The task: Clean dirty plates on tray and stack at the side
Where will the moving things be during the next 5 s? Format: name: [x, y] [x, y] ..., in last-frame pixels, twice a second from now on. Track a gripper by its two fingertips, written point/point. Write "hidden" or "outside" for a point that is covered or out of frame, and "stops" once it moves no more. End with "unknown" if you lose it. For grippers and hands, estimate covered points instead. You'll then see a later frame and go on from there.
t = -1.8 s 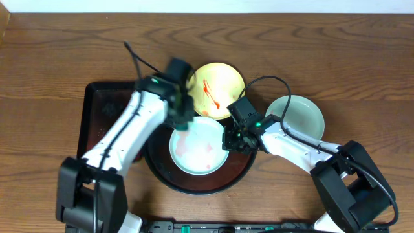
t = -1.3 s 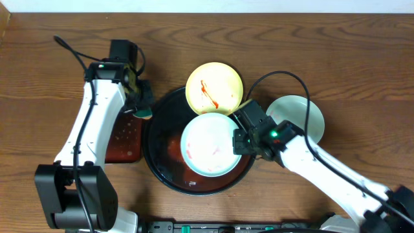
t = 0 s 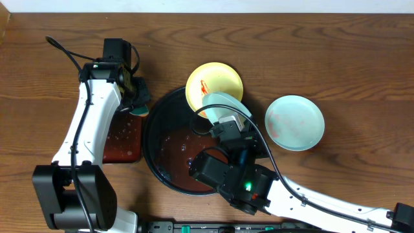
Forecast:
light blue plate: [227, 115] [221, 126] [268, 116] [302, 119] [294, 122] stops
yellow plate: [214, 91] [214, 91] [214, 91] [214, 91] [214, 91] [214, 91] [214, 91] [217, 94] [208, 110] [199, 127] [198, 130]
green and yellow sponge: [138, 102] [138, 102] [138, 102] [138, 102] [138, 102] [138, 102] [138, 102] [138, 102] [138, 102] [138, 103] [153, 109]
robot's left gripper: [136, 102]/[137, 101] [136, 102]/[137, 101] [136, 102]/[137, 101] [136, 102]/[137, 101] [136, 102]/[137, 101] [136, 102]/[137, 101] [136, 102]/[137, 101] [136, 102]/[137, 101] [136, 102]/[137, 101] [136, 102]/[137, 101] [153, 107]/[155, 106]
robot's right gripper: [252, 118]/[252, 118] [249, 125]/[249, 125] [317, 121]/[317, 121] [332, 127]/[332, 127] [316, 124]/[327, 129] [257, 83]/[271, 81] [238, 74]/[251, 71] [242, 82]/[243, 82] [234, 99]/[234, 99] [225, 128]/[228, 128] [226, 125]/[228, 125]

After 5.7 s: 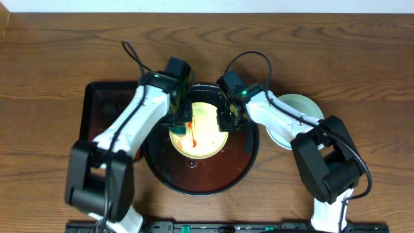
yellow plate: [199, 130] [199, 130] [199, 130] [198, 130] [198, 130] [196, 129] [196, 129] [195, 128] [195, 128] [195, 129] [206, 124]
green and yellow sponge: [179, 121] [187, 125] [194, 130] [183, 130] [201, 131] [184, 127] [196, 130] [181, 123] [163, 116] [147, 110] [145, 108]
robot's left gripper: [178, 122]/[179, 122] [191, 140]/[192, 140] [197, 136]/[199, 136] [181, 134]/[182, 134] [206, 132]/[207, 133] [177, 129]/[178, 129] [204, 138]/[205, 138] [180, 125]/[182, 125] [149, 114]/[151, 114] [141, 109]/[142, 108] [142, 107]/[144, 106]
robot's right gripper: [226, 127]/[226, 127] [226, 126]/[226, 126] [226, 126]/[226, 126] [225, 126]/[225, 126] [225, 126]/[225, 126] [224, 126]/[224, 126] [224, 126]/[224, 126] [224, 126]/[224, 126] [223, 126]/[223, 126] [220, 126]/[220, 126] [237, 113]/[237, 113]

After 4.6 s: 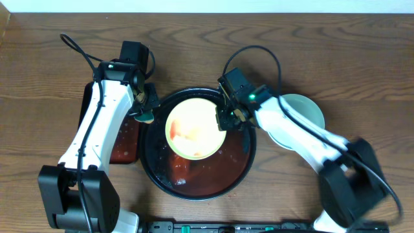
yellow plate: [195, 129] [208, 123] [214, 115] [218, 107] [230, 107] [244, 109] [277, 115] [290, 119] [295, 121] stops
green and yellow sponge: [144, 109] [145, 108] [145, 107] [145, 107] [145, 107] [145, 107] [145, 107] [145, 107] [140, 111] [131, 117] [123, 122]
robot's left gripper: [141, 108]/[143, 108] [142, 107]/[144, 106] [142, 106]/[144, 106] [142, 106]/[144, 106] [142, 106]/[144, 106] [142, 106]/[144, 106] [142, 107]/[144, 106] [142, 106]/[144, 106] [128, 108]/[129, 108] [113, 106]/[114, 106] [109, 123]/[130, 121]
robot's right gripper: [224, 121]/[224, 121] [238, 113]/[238, 113] [234, 108]/[234, 108] [237, 105]/[237, 105] [239, 115]/[239, 115] [257, 111]/[257, 111] [309, 120]/[309, 120] [326, 130]/[326, 130] [303, 123]/[330, 134] [291, 119]/[320, 125] [289, 121]/[318, 127]

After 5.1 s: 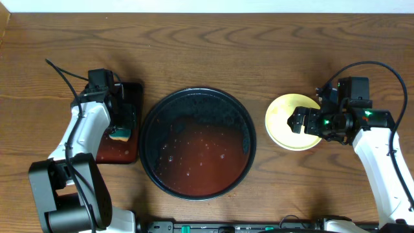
robot's left gripper: [109, 123]/[131, 121] [94, 99]/[119, 96] [94, 100]/[119, 97] [94, 100]/[119, 97] [94, 100]/[119, 97] [94, 100]/[119, 97] [93, 100]/[119, 97] [77, 119]/[110, 115] [97, 127]/[127, 124] [110, 134]/[136, 132] [110, 134]/[137, 132]
robot's right gripper: [289, 121]/[318, 127] [304, 107]/[338, 110] [319, 127]/[360, 125] [321, 123]/[365, 118] [303, 131]/[340, 126] [299, 134]/[334, 130] stops

